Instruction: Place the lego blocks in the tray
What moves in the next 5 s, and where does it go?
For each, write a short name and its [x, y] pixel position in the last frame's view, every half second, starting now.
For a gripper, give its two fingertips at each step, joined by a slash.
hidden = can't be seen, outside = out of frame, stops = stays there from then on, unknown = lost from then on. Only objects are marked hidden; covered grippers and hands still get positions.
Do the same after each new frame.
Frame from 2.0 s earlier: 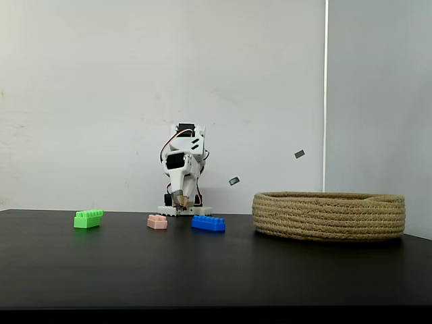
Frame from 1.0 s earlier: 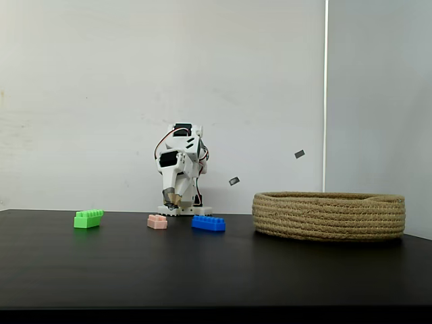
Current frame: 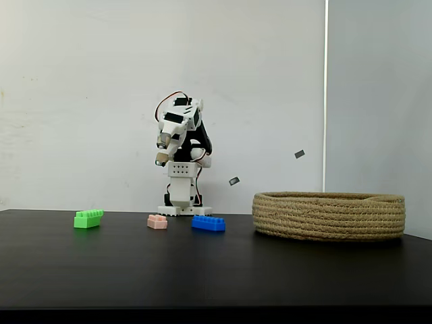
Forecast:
green lego block: [88, 219] [88, 219] [88, 219] [88, 219] [83, 218] [77, 217] [96, 192] [218, 145] [282, 144] hidden hidden
gripper: [162, 163]/[163, 147] [128, 191]/[136, 185] [94, 206]/[110, 206] [77, 215]/[101, 214] [86, 225]/[115, 225] [75, 239]/[89, 240] [97, 206]/[100, 204] [223, 143]/[226, 136] [293, 140]/[295, 127] [279, 154]/[283, 135] [193, 192]/[200, 183]

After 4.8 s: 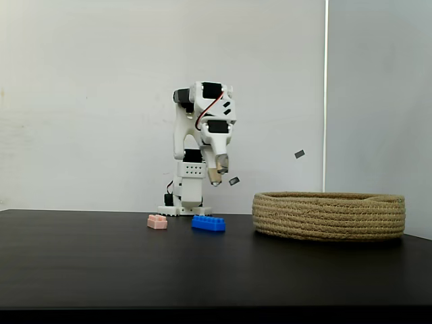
pink lego block: [157, 222] [157, 222] [157, 222] [157, 222] [158, 222] [155, 222] [147, 221] [174, 189] [237, 149] [287, 161] [287, 202]
gripper: [217, 184]/[220, 169] [154, 200]/[172, 196] [139, 208]/[173, 207] [132, 226]/[166, 228] [143, 229]/[178, 230] [145, 231]/[174, 232] [139, 231]/[147, 231] [159, 206]/[164, 205] [243, 149]/[246, 144] [288, 140]/[289, 130] [282, 147]/[287, 127]

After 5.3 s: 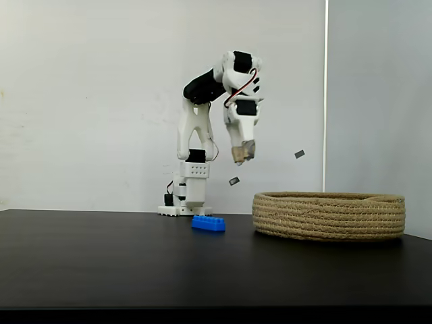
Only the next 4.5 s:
blue lego block: [209, 223] [209, 223] [211, 216] [216, 204] [221, 192] [275, 152] hidden hidden hidden hidden
gripper: [243, 172]/[248, 164] [203, 199]/[185, 196] [207, 218]/[176, 218] [214, 239]/[195, 240] [226, 204]/[220, 203] [281, 154]/[272, 151] [291, 149]/[272, 142] [253, 179]/[252, 178] [203, 171]/[203, 171] [198, 191]/[198, 191]

